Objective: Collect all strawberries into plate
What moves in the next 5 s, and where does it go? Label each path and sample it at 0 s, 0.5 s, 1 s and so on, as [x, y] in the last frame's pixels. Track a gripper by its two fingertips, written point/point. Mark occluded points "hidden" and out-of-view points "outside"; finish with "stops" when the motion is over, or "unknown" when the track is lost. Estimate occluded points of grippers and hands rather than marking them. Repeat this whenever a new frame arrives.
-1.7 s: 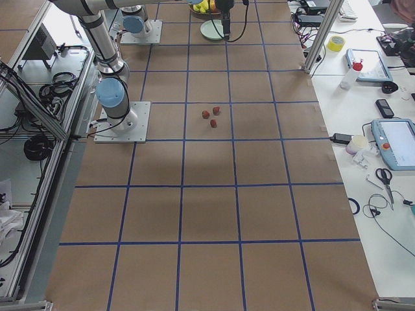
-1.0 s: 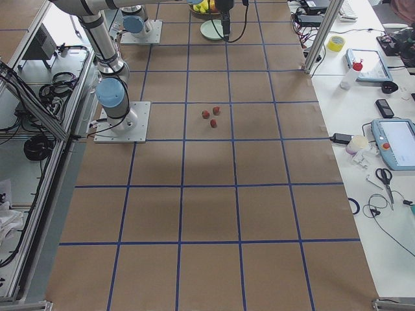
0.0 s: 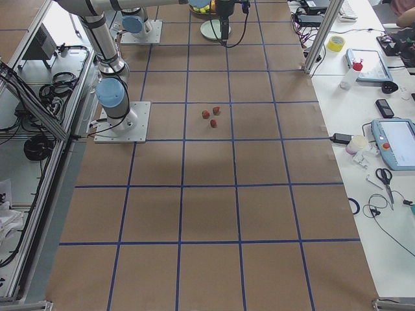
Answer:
red strawberry: [217, 111] [217, 111] [217, 111] [217, 111] [217, 111] [217, 111] [217, 110] [218, 108] [217, 90] [217, 72] [216, 68]
robot's right gripper: [223, 32]/[224, 45] [226, 34]/[227, 46] [222, 45]/[223, 57] [220, 70]/[221, 83] [220, 92]/[222, 104] [216, 101]/[219, 112] [215, 105]/[217, 116] [216, 108]/[217, 113] [221, 90]/[221, 94] [218, 67]/[217, 71] [218, 63]/[217, 66]

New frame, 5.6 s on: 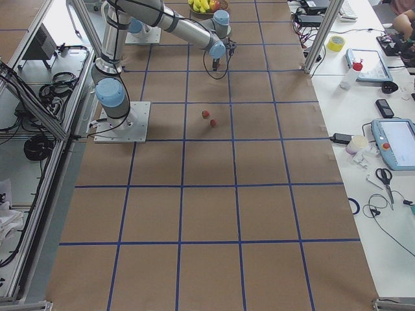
red strawberry: [206, 115] [206, 115] [206, 115] [206, 115] [206, 115] [206, 114] [209, 111] [212, 96] [214, 73] [215, 62] [215, 61]
robot's left gripper: outside outside/[223, 2] [223, 23]/[226, 31] [218, 51]/[223, 60] [217, 60]/[221, 69] [217, 63]/[220, 70] [218, 63]/[219, 66] [226, 40]/[227, 43] [227, 27]/[227, 29] [222, 30]/[222, 32] [224, 25]/[223, 30]
robot's right gripper: [219, 62]/[216, 71] [221, 70]/[219, 80] [213, 88]/[212, 99] [209, 104]/[207, 116] [206, 108]/[205, 120] [206, 113]/[205, 118] [210, 108]/[209, 113] [214, 87]/[213, 91] [217, 65]/[215, 69] [219, 56]/[217, 60] [217, 59]/[214, 63]

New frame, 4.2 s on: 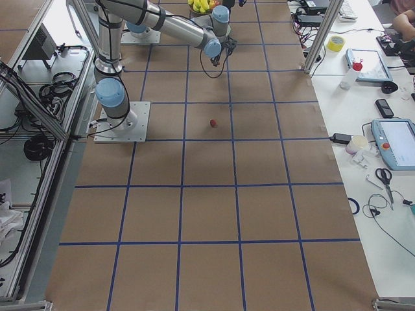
red strawberry: [213, 123] [213, 123] [213, 123] [213, 123] [213, 123] [213, 123] [213, 123] [213, 123] [213, 123] [213, 123] [216, 106]
robot's left gripper: [224, 27]/[224, 30] [221, 30]/[221, 32] [226, 19]/[226, 25] [225, 28]/[227, 35] [219, 50]/[222, 58] [217, 58]/[219, 67] [217, 61]/[217, 67] [220, 58]/[221, 61] [227, 39]/[227, 42] [227, 25]/[227, 27] [222, 23]/[222, 26]
robot's right gripper: [219, 58]/[217, 62] [218, 58]/[215, 61] [219, 55]/[215, 62] [225, 60]/[221, 71] [223, 85]/[223, 98] [223, 107]/[225, 121] [219, 112]/[221, 126] [213, 116]/[214, 130] [211, 119]/[212, 130] [211, 123]/[212, 128] [214, 120]/[214, 125]

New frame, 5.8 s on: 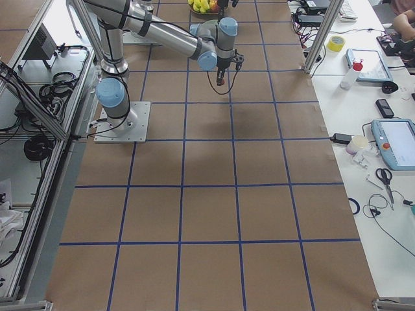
red strawberry: [221, 82] [219, 73] [216, 64] [215, 60] [215, 60] [216, 60] [216, 60] [216, 60] [216, 60] [218, 55] [220, 48]
robot's left gripper: [220, 26]/[220, 28] [220, 24]/[220, 27] [222, 18]/[221, 24] [222, 14]/[221, 20] [222, 13]/[221, 20] [223, 28]/[224, 36] [221, 47]/[221, 55] [217, 55]/[217, 63] [217, 61]/[217, 65] [218, 59]/[218, 62] [221, 34]/[221, 37]
robot's right gripper: [220, 85]/[219, 89] [218, 65]/[216, 68] [216, 59]/[214, 63] [216, 58]/[212, 63] [225, 50]/[219, 61] [232, 52]/[229, 64] [230, 42]/[230, 55] [230, 30]/[232, 43] [224, 28]/[225, 41] stops

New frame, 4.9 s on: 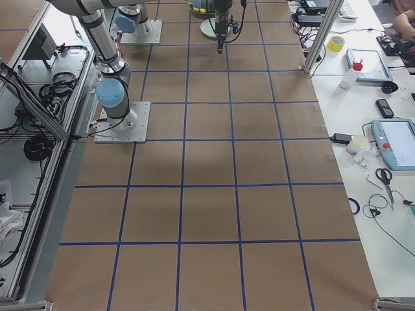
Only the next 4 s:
red strawberry: [220, 50] [220, 38] [219, 27] stops
robot's left gripper: [221, 39]/[221, 42] [219, 24]/[219, 26] [219, 25]/[218, 28] [221, 17]/[220, 23] outside/[224, 5] outside outside outside outside

